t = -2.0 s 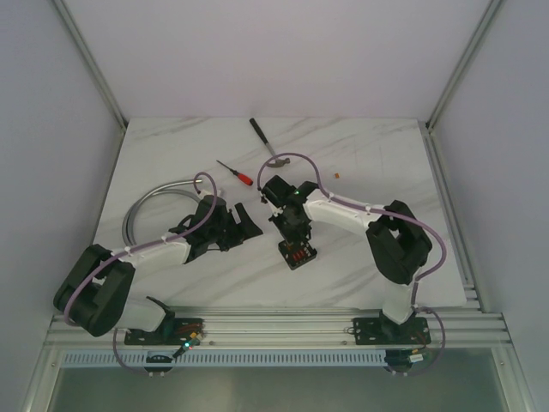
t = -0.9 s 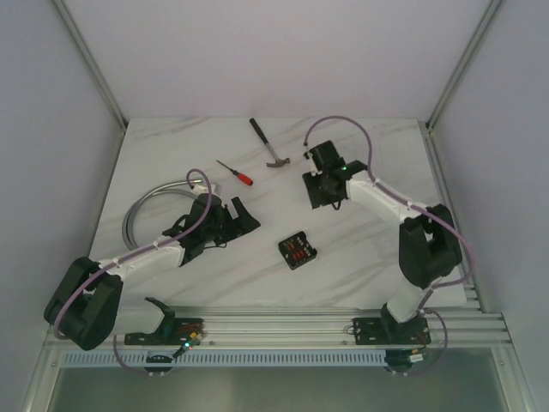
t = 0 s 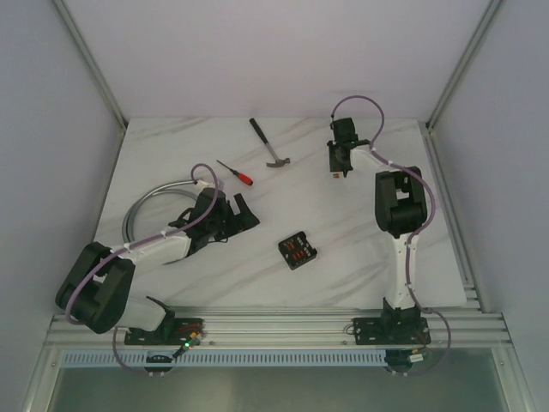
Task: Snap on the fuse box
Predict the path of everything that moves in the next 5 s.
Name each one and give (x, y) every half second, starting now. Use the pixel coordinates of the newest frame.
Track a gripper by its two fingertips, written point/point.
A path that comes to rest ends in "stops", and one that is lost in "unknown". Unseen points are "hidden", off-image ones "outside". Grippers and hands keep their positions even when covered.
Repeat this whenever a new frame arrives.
small orange fuse: (336, 175) (334, 196) (339, 220) hidden (341, 218) (341, 219) (341, 220) (337, 219) stops
robot's left gripper: (236, 230)/(257, 221) (237, 230)/(258, 221) (237, 228)/(259, 219) (237, 228)/(259, 219) (238, 228)/(260, 220) (239, 229)/(260, 220) (240, 229)/(261, 221) (249, 230)/(271, 224) (261, 219)/(282, 217) (257, 219)/(279, 216) (256, 220)/(278, 216)
robot's right gripper: (335, 170)/(341, 169) (331, 194)/(336, 193) (335, 218)/(345, 216) (338, 222)/(351, 219) (338, 216)/(348, 211) (337, 220)/(345, 215) (336, 220)/(342, 216) (332, 216)/(336, 214) (329, 203)/(339, 201) (329, 218)/(340, 213) (330, 218)/(337, 214)

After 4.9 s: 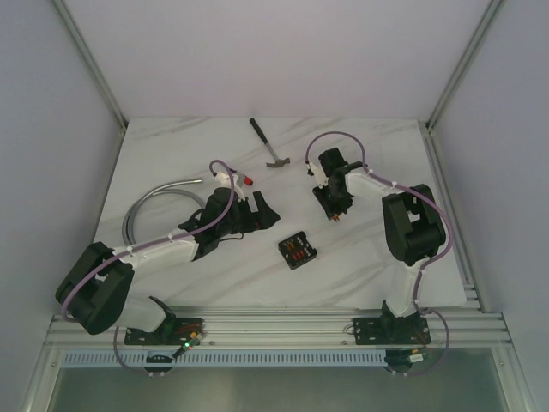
small orange fuse: (335, 219) (338, 219) (338, 220) hidden hidden hidden (291, 199) (291, 206) (294, 221) stops
robot's left gripper: (256, 220)/(278, 216) (256, 221)/(278, 217) (257, 221)/(279, 217) (274, 215)/(293, 215) (291, 208)/(301, 211) (300, 202)/(302, 203) (297, 204)/(297, 204) (290, 208)/(290, 208) (293, 222)/(293, 222) stops
robot's right gripper: (330, 218)/(337, 214) (333, 218)/(340, 214) (334, 218)/(339, 216) (319, 200)/(325, 199) (302, 197)/(308, 197) (299, 198)/(304, 197) (296, 196)/(308, 194) (296, 210)/(305, 195) (294, 220)/(296, 208) (294, 223)/(295, 217) (294, 222)/(294, 221)

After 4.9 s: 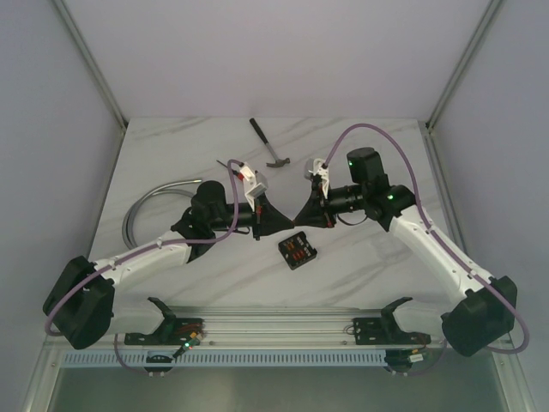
robot's left gripper: (294, 224)/(294, 224) (289, 213)/(293, 219) (259, 223)/(274, 224) (260, 241)/(280, 237) stops
robot's right gripper: (294, 222)/(294, 221) (295, 219)/(296, 217) (292, 224)/(292, 223) (293, 235)/(294, 234) (294, 239)/(295, 239) (296, 241)/(297, 241) stops

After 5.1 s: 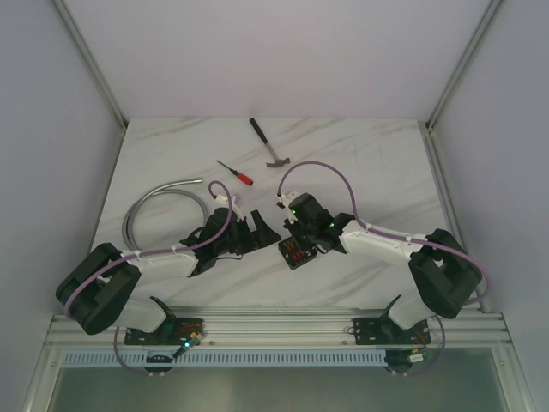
black fuse box: (297, 251) (296, 250) (297, 250) (297, 250) (298, 250) (294, 246) (294, 246) (295, 246) (293, 245) (288, 241) (287, 240)
robot's right gripper: (295, 243)/(296, 242) (293, 241)/(294, 240) (296, 243)/(297, 243) (295, 243)/(296, 242) (295, 243)/(296, 242) (292, 240)/(296, 237) (292, 238)/(295, 236) (292, 238)/(292, 238) (291, 238)/(291, 238) (284, 234)/(284, 234) (284, 234)/(285, 232)

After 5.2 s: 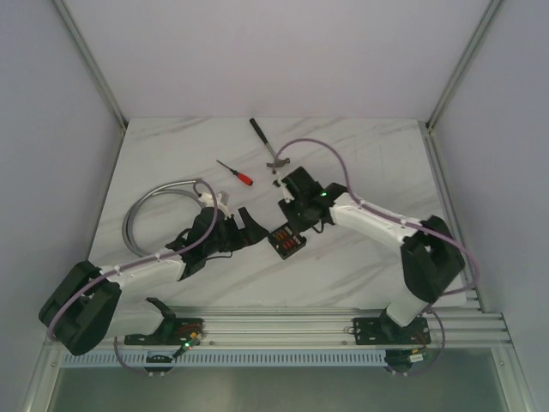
black fuse box: (287, 240) (287, 240) (287, 240) (287, 240) (287, 240) (289, 245) (295, 256) (299, 257) stops
small orange fuse: (288, 235) (288, 235) (288, 235) (288, 235) (288, 235) (289, 240) (290, 253) (293, 256) stops
clear plastic cover: (388, 247) (388, 247) (386, 245) (366, 228) (339, 210) stops
robot's left gripper: (247, 238)/(267, 231) (232, 234)/(254, 228) (228, 232)/(250, 227) (233, 235)/(254, 230) (249, 217)/(270, 214) (276, 222)/(295, 221) (282, 250)/(300, 246) (280, 252)/(300, 248) (275, 251)/(297, 249) stops
robot's right gripper: (293, 230)/(300, 225) (359, 221)/(386, 227) (382, 235)/(408, 251) (356, 215)/(380, 227) (328, 205)/(353, 208) (337, 200)/(364, 204) (331, 205)/(358, 209) (328, 198)/(354, 205) stops

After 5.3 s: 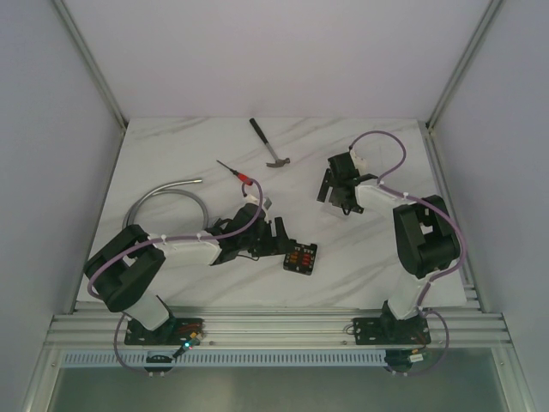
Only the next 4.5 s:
black fuse box: (300, 257) (300, 257) (300, 257) (300, 257) (296, 251) (292, 246) stops
small orange fuse: (293, 257) (293, 257) (293, 257) (293, 256) (289, 252) (286, 247) stops
clear plastic cover: (335, 209) (330, 209) (328, 205) (325, 204) (316, 210) (307, 216) (295, 232) (293, 239) stops
robot's left gripper: (276, 252)/(294, 249) (276, 252)/(293, 250) (282, 248)/(293, 246) (288, 242)/(292, 241) (286, 239)/(286, 239) (272, 233)/(274, 232) (244, 235)/(255, 228) (240, 242)/(253, 234) stops
robot's right gripper: (325, 200)/(351, 208) (321, 201)/(346, 208) (318, 202)/(343, 208) (319, 200)/(344, 204) (319, 201)/(344, 203) (307, 210)/(333, 208) (283, 228)/(309, 222) (276, 237)/(303, 231) stops

